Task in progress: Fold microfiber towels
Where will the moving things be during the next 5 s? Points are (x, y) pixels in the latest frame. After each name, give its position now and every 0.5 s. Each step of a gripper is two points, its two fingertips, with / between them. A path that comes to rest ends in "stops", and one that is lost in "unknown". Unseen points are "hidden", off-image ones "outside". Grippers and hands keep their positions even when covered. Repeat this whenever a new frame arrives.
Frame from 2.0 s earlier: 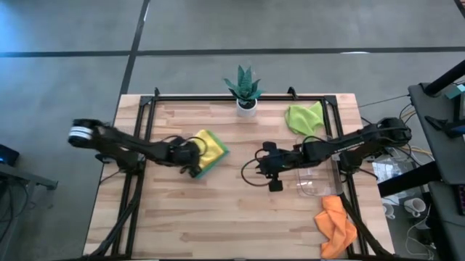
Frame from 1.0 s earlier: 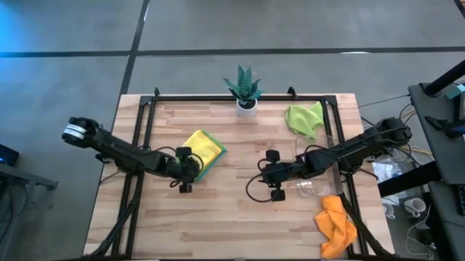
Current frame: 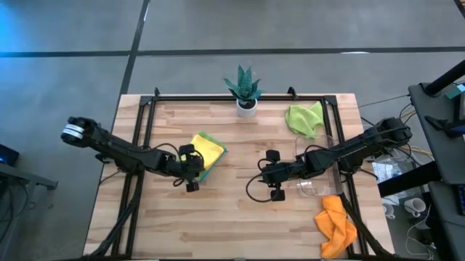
yellow folded towel: (202, 153) (202, 154) (202, 155) (202, 155) (201, 155) (202, 155) (202, 155) (203, 155) (203, 156) (200, 149) (196, 139)
green folded towel: (203, 155) (203, 155) (203, 156) (202, 156) (202, 155) (202, 155) (202, 156) (203, 156) (203, 157) (200, 151) (195, 140)
blue folded towel: (205, 157) (205, 157) (205, 157) (204, 157) (203, 157) (203, 158) (204, 158) (204, 158) (205, 159) (201, 153) (197, 142)
robot's left gripper: (205, 168)/(205, 168) (201, 172)/(201, 173) (197, 160)/(198, 169) (177, 153)/(182, 160) (182, 157)/(186, 165) (182, 154)/(185, 162) (187, 156)/(191, 164) (205, 162)/(207, 170) (209, 156)/(212, 164) (198, 142)/(204, 148) (196, 127)/(202, 132)
robot's right gripper: (258, 181)/(258, 177) (258, 181)/(258, 177) (243, 170)/(243, 166) (208, 159)/(208, 159) (213, 155)/(213, 155) (205, 174)/(205, 174) (211, 173)/(211, 173) (241, 189)/(241, 189) (255, 194)/(255, 194) (253, 195)/(253, 195) (271, 191)/(271, 191)

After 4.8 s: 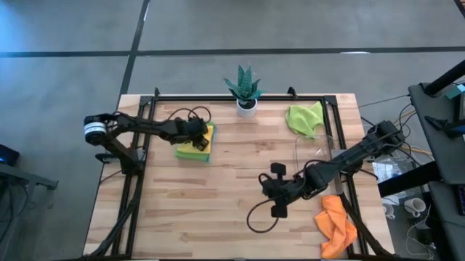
light green microfiber towel: (304, 119) (304, 119) (304, 119) (304, 119) (304, 119) (305, 119) (300, 124) (268, 146) (244, 168) (244, 174) (239, 168)
robot's left gripper: (192, 131)/(199, 136) (202, 133)/(208, 139) (214, 138)/(219, 143) (219, 147)/(224, 154) (217, 165)/(221, 173) (217, 164)/(221, 172) (217, 162)/(221, 170) (221, 152)/(226, 160) (236, 158)/(241, 169) (237, 167)/(238, 168) (230, 156)/(230, 156)
robot's right gripper: (263, 192)/(263, 192) (271, 194)/(271, 194) (272, 189)/(272, 189) (290, 130)/(293, 127) (289, 133)/(293, 128) (291, 127)/(294, 123) (292, 121)/(292, 121) (259, 140)/(259, 140) (252, 159)/(252, 159) (259, 173)/(259, 172) (250, 194)/(251, 185)

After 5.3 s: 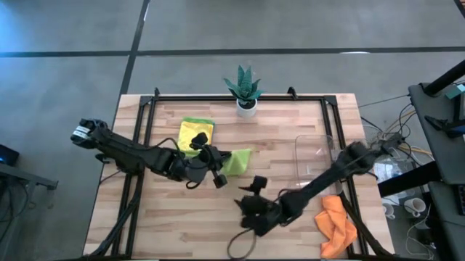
light green microfiber towel: (234, 162) (234, 164) (235, 167) (220, 196) (232, 178) (235, 165) (238, 168) (238, 168) (243, 183) (248, 201) (241, 199)
robot's left gripper: (230, 151)/(230, 151) (231, 150)/(231, 150) (224, 154)/(224, 154) (214, 184)/(214, 184) (224, 154)/(224, 154) (236, 158)/(236, 158) (235, 155)/(235, 155) (234, 155)/(234, 155) (226, 157)/(226, 157) (211, 197)/(211, 197) (222, 171)/(222, 171)
robot's right gripper: (234, 197)/(238, 186) (216, 179)/(225, 170) (237, 169)/(238, 169) (267, 197)/(267, 197) (251, 196)/(251, 194) (241, 191)/(242, 185) (231, 186)/(237, 179) (227, 176)/(233, 170) (235, 175)/(235, 175) (268, 196)/(268, 196) (268, 165)/(268, 165)

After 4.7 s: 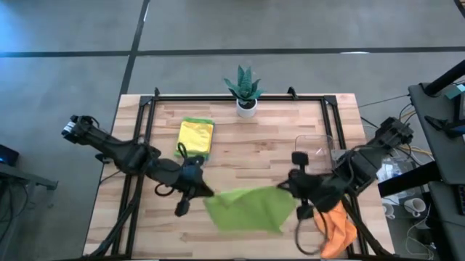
light green microfiber towel: (250, 209) (235, 193) (235, 192) (238, 189) (238, 188) (235, 186) (235, 186) (238, 185) stops
robot's left gripper: (214, 193)/(214, 193) (218, 166)/(218, 166) (220, 162)/(220, 166) (229, 166)/(231, 172) (232, 164)/(236, 170) (227, 158)/(227, 159) (228, 158)/(228, 158) (228, 149)/(228, 149) (226, 154)/(226, 154) (224, 144)/(223, 147) (231, 146)/(228, 150)
robot's right gripper: (276, 185)/(276, 185) (262, 166)/(262, 166) (261, 164)/(261, 164) (262, 158)/(262, 158) (262, 159)/(262, 159) (262, 160)/(262, 160) (264, 164)/(264, 164) (269, 164)/(269, 163) stops

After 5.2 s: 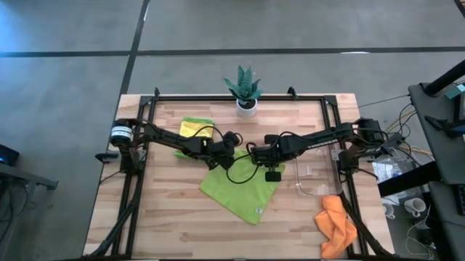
light green microfiber towel: (242, 184) (242, 184) (243, 177) (244, 166) (241, 174) (239, 178) (239, 179) (238, 181) (237, 183) (246, 181) (253, 175)
robot's left gripper: (232, 148)/(229, 152) (236, 151)/(233, 154) (231, 146)/(231, 146) (226, 142)/(226, 142) (217, 162)/(217, 162) (214, 175)/(214, 175) (213, 175)/(213, 175) (213, 175)/(213, 175) (214, 173)/(214, 173) (220, 191)/(220, 191) (232, 179)/(232, 179)
robot's right gripper: (267, 160)/(267, 160) (267, 160)/(267, 160) (271, 150)/(271, 150) (263, 143)/(263, 143) (264, 171)/(264, 171) (262, 187)/(262, 187) (257, 193)/(257, 193) (257, 197)/(257, 197) (244, 202)/(244, 202) (263, 188)/(263, 188) (274, 177)/(274, 177)

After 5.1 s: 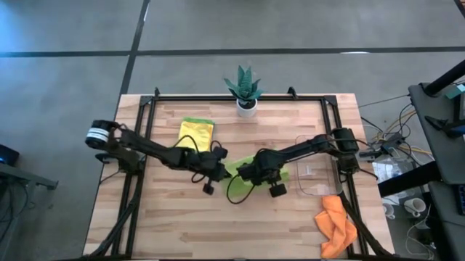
robot's left gripper: (231, 175)/(231, 175) (223, 143)/(223, 143) (219, 147)/(219, 147) (217, 169)/(217, 169) (224, 166)/(224, 166) (222, 179)/(222, 179) (223, 184)/(223, 184) (219, 184)/(218, 187) (230, 181)/(229, 186) (207, 159)/(207, 161) (184, 156)/(184, 156)
robot's right gripper: (274, 177)/(274, 177) (265, 144)/(265, 144) (263, 140)/(263, 140) (268, 163)/(268, 163) (269, 145)/(269, 145) (272, 174)/(272, 174) (272, 178)/(272, 178) (270, 184)/(269, 181) (270, 181)/(267, 173) (285, 153)/(284, 148) (306, 144)/(306, 144)

